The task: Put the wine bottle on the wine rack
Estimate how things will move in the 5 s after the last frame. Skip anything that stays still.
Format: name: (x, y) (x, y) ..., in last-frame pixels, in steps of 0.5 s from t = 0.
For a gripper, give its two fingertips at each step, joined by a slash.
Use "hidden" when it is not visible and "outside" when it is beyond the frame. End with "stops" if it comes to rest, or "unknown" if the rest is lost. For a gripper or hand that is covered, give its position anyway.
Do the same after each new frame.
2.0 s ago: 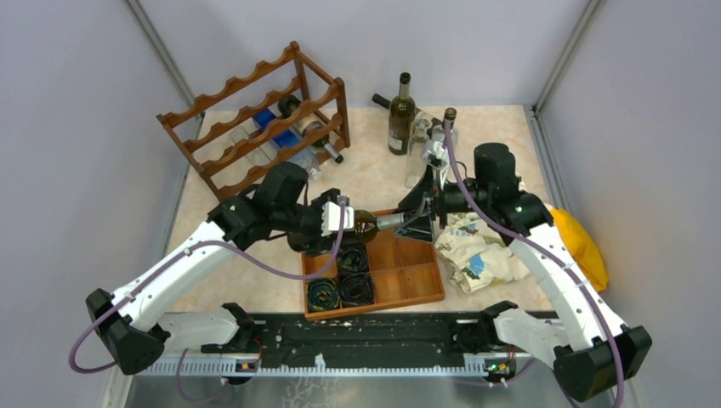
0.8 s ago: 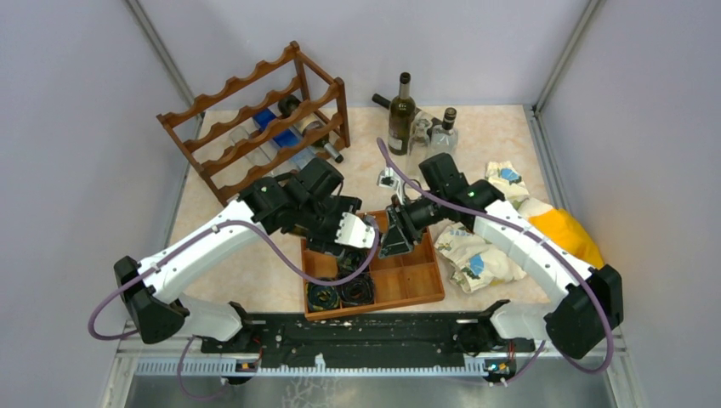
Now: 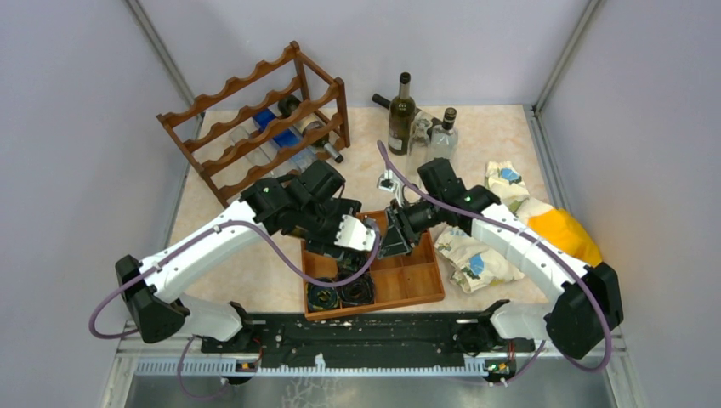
dark wine bottle with brown label: (332, 230) (335, 233) (339, 238) (340, 241) (333, 235) (312, 234) (293, 223) (282, 216) (273, 211) (264, 206) (257, 202)
robot's left gripper: (344, 219)/(335, 249) (337, 213)/(330, 250) (330, 214)/(327, 252) (334, 223)/(332, 263) (326, 192)/(341, 235) (298, 142)/(327, 165) (295, 138)/(327, 157) (287, 136)/(321, 158) stops
robot's right gripper: (376, 256)/(379, 251) (371, 257)/(373, 254) (373, 259)/(375, 257) (377, 265)/(378, 262) (373, 259)/(375, 257) (351, 257)/(354, 253) (324, 251)/(330, 248) (304, 243)/(310, 241) (294, 237)/(301, 235) (287, 236)/(294, 234) (276, 234)/(283, 232)

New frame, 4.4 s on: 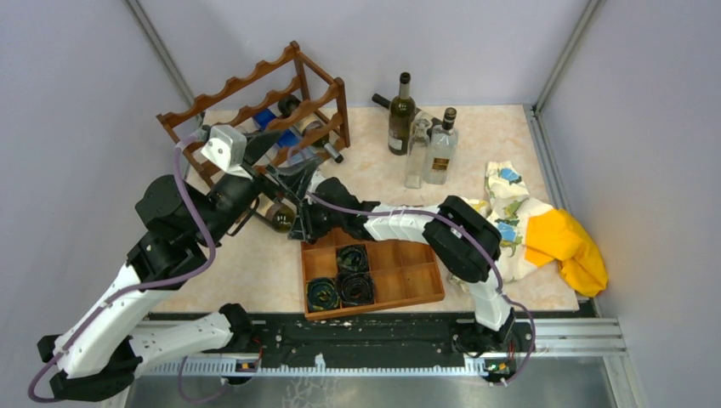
dark wine bottle with brown label: (265, 206) (258, 203) (251, 199) (247, 197) hidden hidden hidden hidden hidden hidden (232, 178)
robot's right gripper: (289, 236)/(296, 234) (278, 236)/(285, 233) (270, 232)/(278, 229) (265, 228)/(272, 224) (258, 221)/(265, 217) (255, 215)/(262, 211) (251, 207)/(258, 203) stops

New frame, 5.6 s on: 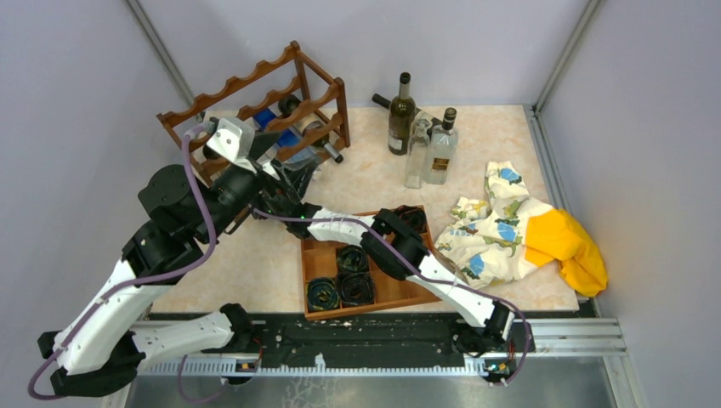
robot's left gripper: (282, 133)/(319, 156) (281, 133)/(318, 156) (281, 133)/(318, 156) (283, 133)/(320, 156) (284, 133)/(320, 157) (275, 134)/(311, 157) (266, 142)/(299, 164) (259, 145)/(292, 168) stops
robot's right gripper: (248, 202)/(255, 199) (246, 200)/(253, 197) (244, 194)/(251, 191) (242, 194)/(250, 191) (236, 195)/(249, 189) (239, 210)/(254, 198) (237, 212)/(243, 203) (260, 233)/(261, 232) (259, 224)/(260, 223) (252, 215)/(253, 214) (266, 233)/(268, 231)

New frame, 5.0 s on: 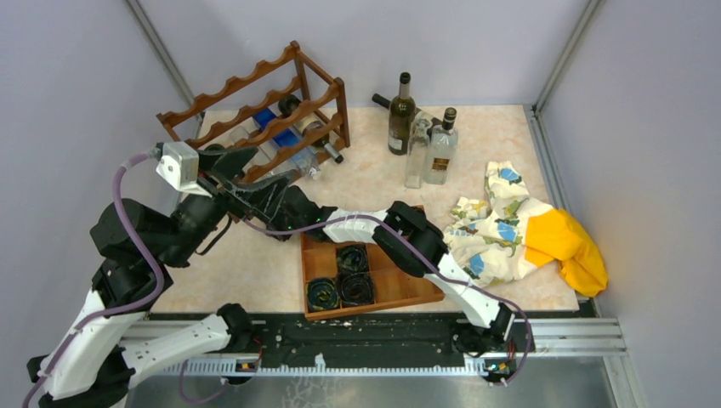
robot's left gripper: (259, 148)/(293, 171) (259, 148)/(293, 171) (261, 148)/(295, 171) (258, 148)/(291, 171) (253, 149)/(286, 172) (256, 149)/(290, 172) (261, 149)/(293, 173) (264, 143)/(293, 170) (308, 140)/(335, 166) (350, 153)/(374, 173) (372, 159)/(393, 166)
robot's right gripper: (267, 233)/(269, 230) (261, 215)/(264, 213) (256, 209)/(259, 206) (255, 214)/(258, 210) (267, 228)/(269, 225) (257, 214)/(259, 212) (273, 231)/(274, 226) (321, 209)/(321, 178) (390, 171)/(402, 134) (432, 156)/(455, 135) (456, 187)/(481, 177)

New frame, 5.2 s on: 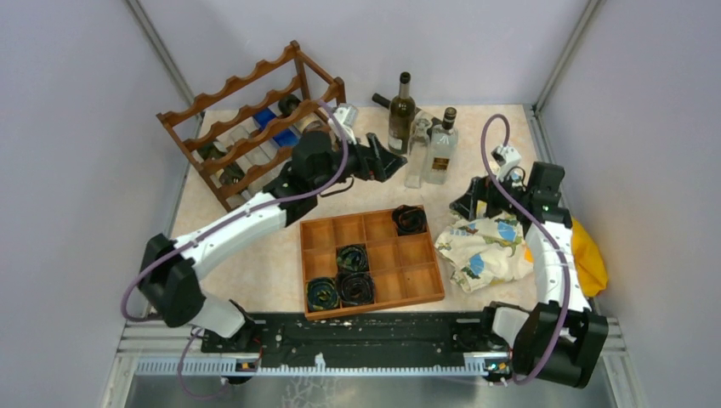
slim clear glass bottle: (417, 156) (417, 156) (417, 156) (415, 157) (398, 157) (378, 167) (357, 199) (352, 210) (358, 210) (365, 206) (383, 202)
robot's left gripper: (382, 154)/(405, 159) (400, 137)/(425, 145) (409, 128)/(429, 137) (421, 125)/(428, 129) (404, 124)/(413, 130) (383, 129)/(392, 138) (359, 166)/(367, 175) (352, 179)/(360, 188) (355, 177)/(362, 186) (329, 166)/(351, 185) (334, 211)/(347, 209)
robot's right gripper: (452, 204)/(475, 196) (453, 217)/(478, 205) (454, 214)/(479, 202) (454, 215)/(480, 204) (454, 216)/(479, 205) (441, 227)/(459, 205) (392, 224)/(397, 186) (352, 223)/(361, 188) (342, 215)/(349, 196) (352, 210)/(358, 190) (374, 211)/(376, 186)

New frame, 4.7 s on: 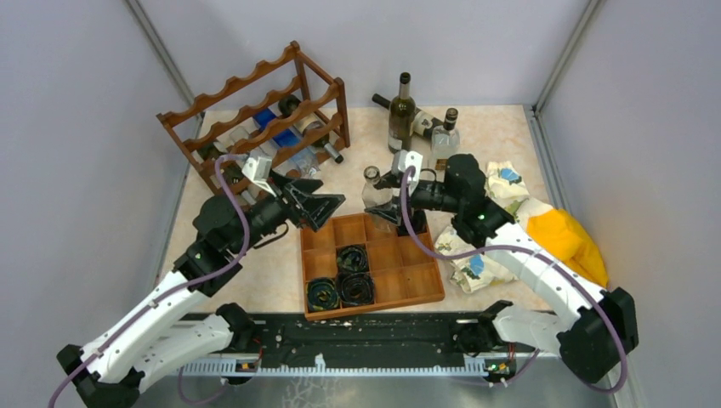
slim clear glass bottle: (377, 202) (388, 202) (383, 220) (377, 232) (371, 233) (363, 237) (350, 232) (337, 225) (336, 226) stops
robot's left gripper: (323, 182)/(344, 195) (339, 227)/(345, 213) (365, 230)/(365, 207) (369, 226)/(367, 202) (377, 222)/(376, 205) (367, 223)/(364, 209) (333, 208)/(329, 196) (329, 207)/(326, 196) (331, 210)/(331, 200) (332, 209)/(333, 202) (335, 209)/(337, 204)
robot's right gripper: (365, 206)/(370, 184) (380, 215)/(378, 191) (373, 241)/(365, 223) (372, 251)/(362, 236) (366, 251)/(357, 237) (370, 259)/(357, 235) (381, 262)/(369, 233) (387, 253)/(389, 212) (392, 233)/(407, 198) (389, 225)/(405, 197) (387, 219)/(402, 192)

